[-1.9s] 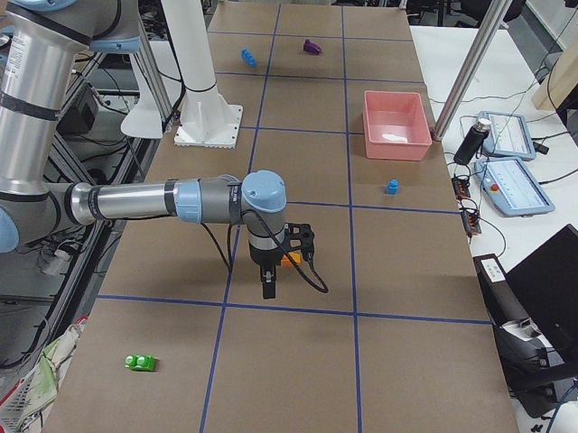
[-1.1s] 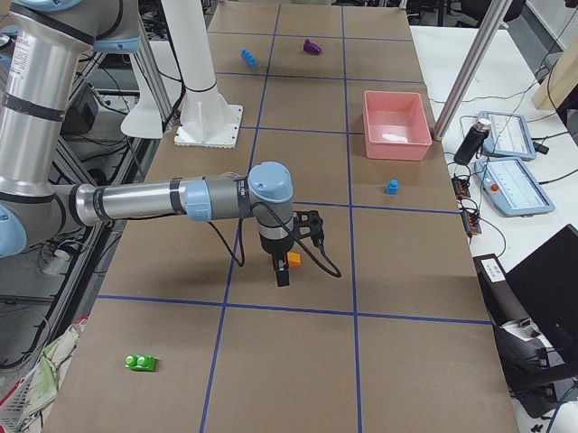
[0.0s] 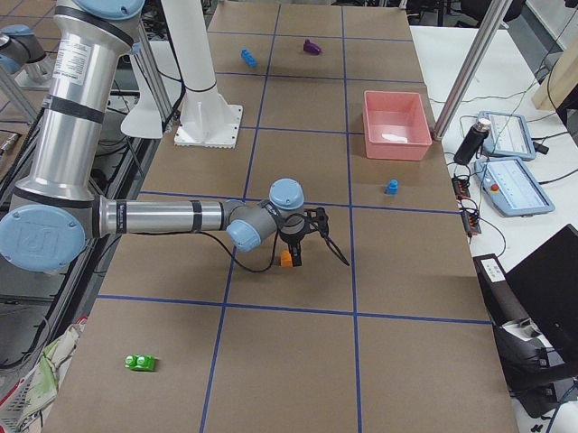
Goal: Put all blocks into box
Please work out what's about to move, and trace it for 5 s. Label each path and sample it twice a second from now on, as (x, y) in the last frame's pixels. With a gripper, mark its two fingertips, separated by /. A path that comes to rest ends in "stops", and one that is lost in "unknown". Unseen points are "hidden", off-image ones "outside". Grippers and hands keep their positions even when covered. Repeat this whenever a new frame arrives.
orange block: (291, 259) (291, 259) (290, 257) (303, 236) (329, 192) (360, 140) (385, 118) (390, 122) (386, 126) (376, 130) (376, 130)
robot's left gripper: outside outside outside outside outside outside outside/(325, 2) outside/(324, 3) (331, 6)/(322, 10) (324, 16)/(316, 20) (319, 25)/(310, 30)
robot's right gripper: (293, 238)/(297, 263) (289, 244)/(292, 268) (287, 248)/(288, 262) (293, 241)/(294, 250) (326, 188)/(328, 196) (354, 138)/(356, 146) (384, 111)/(385, 117) (392, 114)/(393, 119) (386, 120)/(387, 130) (391, 103)/(392, 118) (386, 108)/(389, 125)

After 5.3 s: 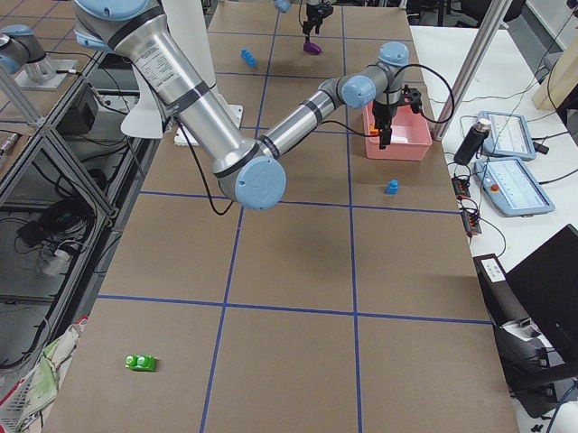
purple block: (312, 47) (312, 47) (313, 48) (329, 50) (348, 56) (369, 78) (378, 94) (378, 106) (377, 114) (377, 114) hidden
small blue block: (392, 187) (392, 187) (392, 187) (392, 187) (392, 187) (392, 187) (392, 187) (392, 187) (392, 187) (394, 184) (403, 175)
robot's left gripper: (316, 35)/(307, 41) (312, 42)/(303, 48) (311, 45)/(308, 48) (324, 45)/(321, 48) (345, 52)/(345, 55) (363, 74)/(365, 77) (378, 96)/(380, 101) (379, 97)/(381, 104) (368, 75)/(368, 87) (358, 67)/(357, 78) (356, 67)/(355, 77)
robot's right gripper: (377, 130)/(382, 149) (367, 154)/(374, 173) (366, 158)/(372, 177) (365, 163)/(372, 182) (365, 171)/(372, 190) (369, 177)/(376, 197) (371, 177)/(378, 196) (383, 173)/(389, 192) (393, 171)/(398, 189) (393, 176)/(395, 193) (391, 183)/(392, 192)

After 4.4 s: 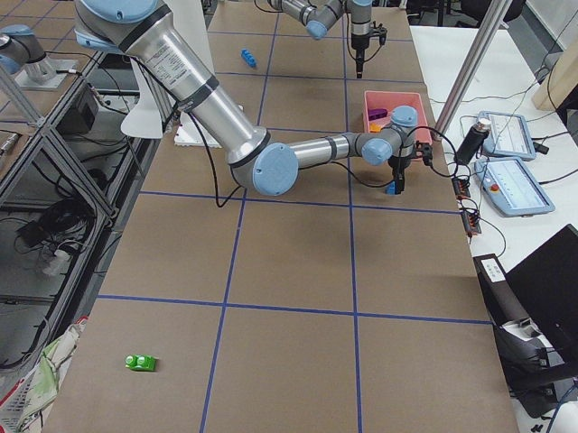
small blue block: (392, 187) (401, 177) (411, 167) (420, 157) (408, 147) (397, 138) stops
robot's left gripper: (359, 68)/(358, 79) (356, 67)/(355, 77) (356, 67)/(355, 77) (353, 63)/(351, 73) (342, 51)/(337, 60) (336, 46)/(331, 55) (326, 50)/(321, 59) (302, 57)/(293, 67) (277, 59)/(265, 67) (262, 61)/(248, 67) (256, 60)/(242, 65)
robot's right gripper: (395, 176)/(397, 193) (390, 181)/(392, 193) (401, 179)/(401, 186) (418, 154)/(418, 161) (414, 130)/(412, 136) (402, 126)/(400, 135) (390, 111)/(388, 125) (378, 115)/(379, 130) (373, 127)/(375, 143) stops

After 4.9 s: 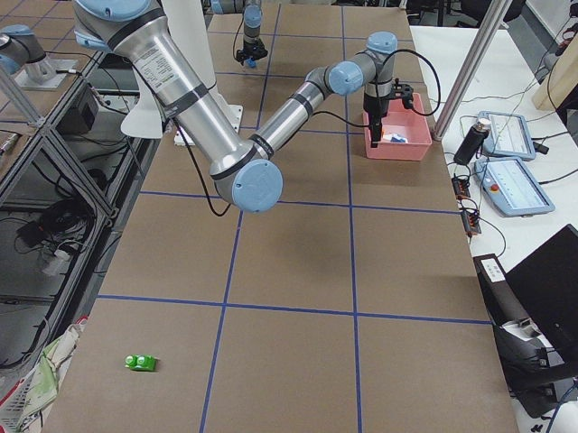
long blue block: (248, 58) (249, 57) (251, 56) (266, 58) (294, 63) (322, 69) (350, 79) (379, 89) (397, 101) (394, 116) (394, 116)
robot's left gripper: (257, 60)/(242, 65) (255, 60)/(242, 65) (252, 61)/(247, 64) (271, 54)/(267, 57) (299, 53)/(297, 56) (333, 69)/(333, 72) (375, 85)/(378, 89) (404, 79)/(407, 84) (403, 79)/(407, 88) (382, 62)/(381, 75) (365, 26)/(356, 38)
robot's right gripper: (371, 130)/(374, 147) (371, 130)/(374, 147) (371, 129)/(374, 147) (372, 128)/(375, 146) (368, 144)/(374, 162) (350, 168)/(358, 188) (331, 179)/(338, 199) (314, 198)/(320, 220) (294, 216)/(298, 240) (263, 244)/(263, 270) (211, 292)/(208, 323)

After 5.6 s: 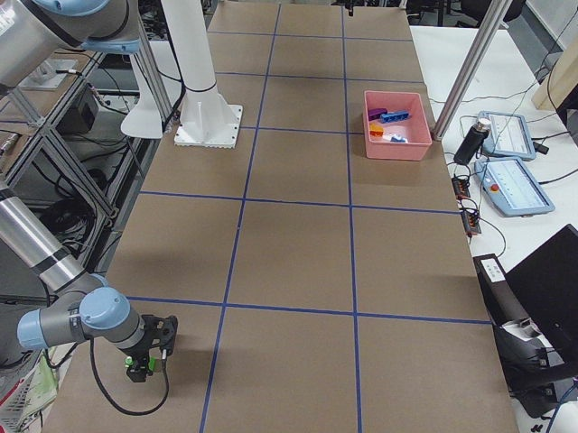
green block: (140, 363) (140, 363) (140, 363) (140, 363) (141, 365) (146, 366) (198, 338) (253, 307) (324, 256) (348, 203) (372, 150)
robot's left gripper: (361, 6)/(350, 17) (355, 4)/(344, 14) (354, 4)/(343, 14) (352, 5)/(341, 15) (351, 6)/(341, 15) (351, 6)/(340, 15) (349, 6)/(339, 15) (341, 7)/(333, 16) (337, 3)/(329, 13) outside outside
robot's right gripper: (158, 340)/(150, 373) (145, 347)/(137, 381) (144, 339)/(138, 371) (134, 347)/(129, 381) (140, 358)/(137, 376) (147, 360)/(145, 373) (183, 347)/(182, 359) (256, 301)/(256, 313) (327, 248)/(328, 260) (362, 184)/(362, 193) (379, 132)/(378, 140)

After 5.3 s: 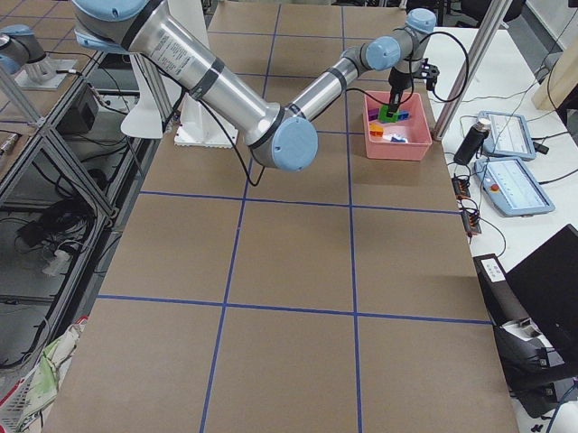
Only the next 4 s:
green block: (388, 114) (395, 108) (396, 113) (394, 123) (391, 132) (391, 133) hidden hidden (391, 133)
robot's right gripper: (390, 109)/(389, 116) (399, 102)/(398, 107) (393, 113)/(393, 119) (392, 108)/(390, 122) (393, 93)/(393, 107) (399, 107)/(403, 123) (407, 150)/(413, 170) (378, 215)/(384, 241) (329, 260)/(335, 288)

